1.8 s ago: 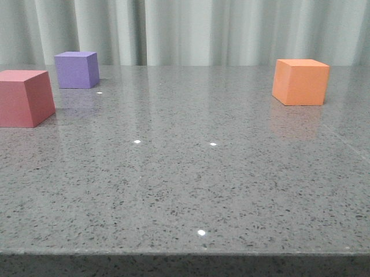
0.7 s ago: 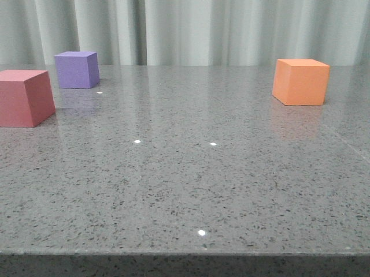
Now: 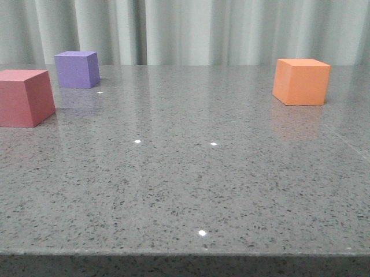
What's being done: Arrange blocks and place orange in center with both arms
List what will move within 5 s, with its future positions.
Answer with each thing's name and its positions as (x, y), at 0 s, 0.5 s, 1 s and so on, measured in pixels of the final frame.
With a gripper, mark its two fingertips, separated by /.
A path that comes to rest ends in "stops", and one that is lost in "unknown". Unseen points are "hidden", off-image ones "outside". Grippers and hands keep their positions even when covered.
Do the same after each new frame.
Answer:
orange block: (301, 82) (301, 82) (301, 82) (285, 70) (259, 51) (233, 32) (161, 64) (157, 79) (157, 83) stops
right gripper: outside outside (277, 63)/(327, 63) (261, 56)/(310, 56) (235, 45)/(282, 45) (208, 33)/(254, 33) (139, 68)/(181, 70) (137, 82)/(179, 84) (125, 67)/(179, 71) outside outside

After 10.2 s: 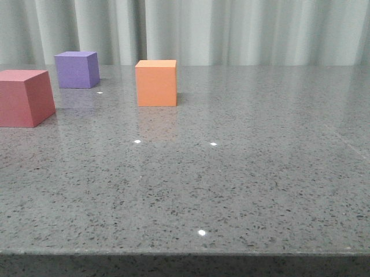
orange block: (157, 83) (157, 83) (157, 83) (157, 83) (157, 83) (140, 57) (92, 10) (40, 31) (44, 51) (49, 64) (54, 78)
left gripper: outside outside outside outside outside (119, 54)/(160, 57) (71, 6)/(114, 8) (18, 28)/(63, 31) (22, 47)/(66, 50) (24, 54)/(73, 58) (26, 62)/(81, 66)

